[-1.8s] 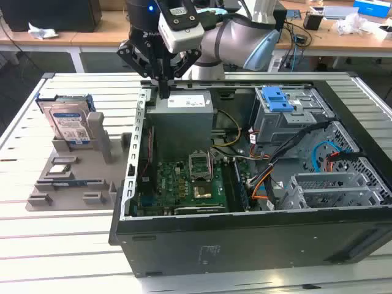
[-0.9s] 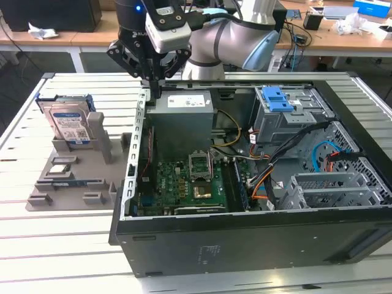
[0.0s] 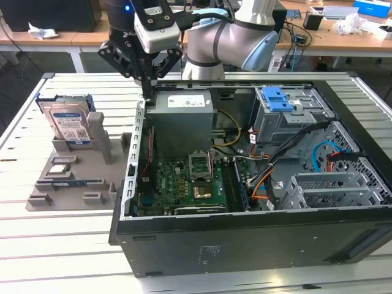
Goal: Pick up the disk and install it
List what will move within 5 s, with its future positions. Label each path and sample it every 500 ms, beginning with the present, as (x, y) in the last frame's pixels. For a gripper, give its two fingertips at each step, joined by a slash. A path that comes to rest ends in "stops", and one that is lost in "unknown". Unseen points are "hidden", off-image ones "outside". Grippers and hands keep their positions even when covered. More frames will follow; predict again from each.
black two-finger gripper: (146, 99)/(151, 98) (141, 99)/(146, 98) (136, 99)/(141, 99) (133, 99)/(138, 99) (130, 99)/(135, 99) (126, 99)/(131, 99) (122, 99)/(126, 99) (117, 99)/(122, 99) (113, 99)/(118, 99) (109, 100)/(114, 99) (105, 100)/(110, 99)

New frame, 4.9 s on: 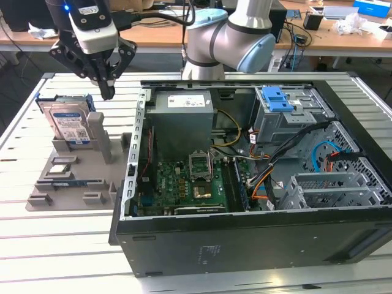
black two-finger gripper: (106, 100)/(111, 99) (101, 100)/(106, 99) (96, 100)/(101, 99) (90, 100)/(95, 99) (86, 100)/(90, 99) (80, 100)/(85, 99) (73, 100)/(78, 99) (67, 100)/(72, 99) (61, 100)/(66, 99) (54, 101)/(59, 99) (49, 101)/(54, 100)

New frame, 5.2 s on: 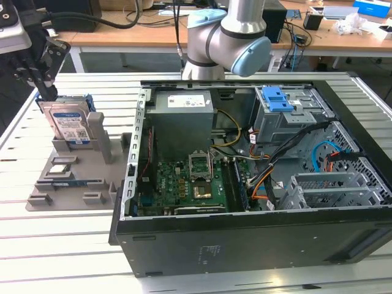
black two-finger gripper: (48, 101)/(53, 100) (39, 101)/(44, 100) (34, 101)/(39, 100) (27, 101)/(32, 100) (20, 101)/(25, 100) (13, 102)/(18, 100) (8, 101)/(12, 100) (3, 101)/(6, 100) (0, 100)/(2, 99) outside outside

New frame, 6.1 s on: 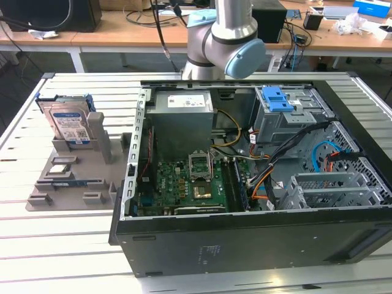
black two-finger gripper: outside outside outside outside (2, 94)/(7, 93) (11, 94)/(15, 93) (17, 94)/(21, 93) stops

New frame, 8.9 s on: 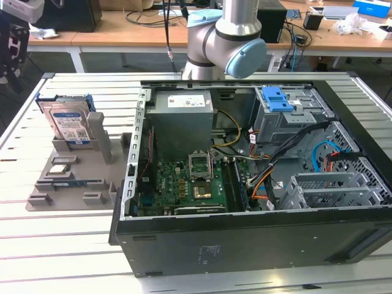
black two-finger gripper: (17, 94)/(21, 92) (17, 94)/(21, 92) (17, 94)/(21, 92) (17, 94)/(21, 92) (18, 94)/(20, 91) (18, 94)/(20, 91) (18, 94)/(20, 91) (17, 95)/(20, 91) (15, 97)/(22, 88) (10, 103)/(26, 84) (9, 105)/(28, 82)

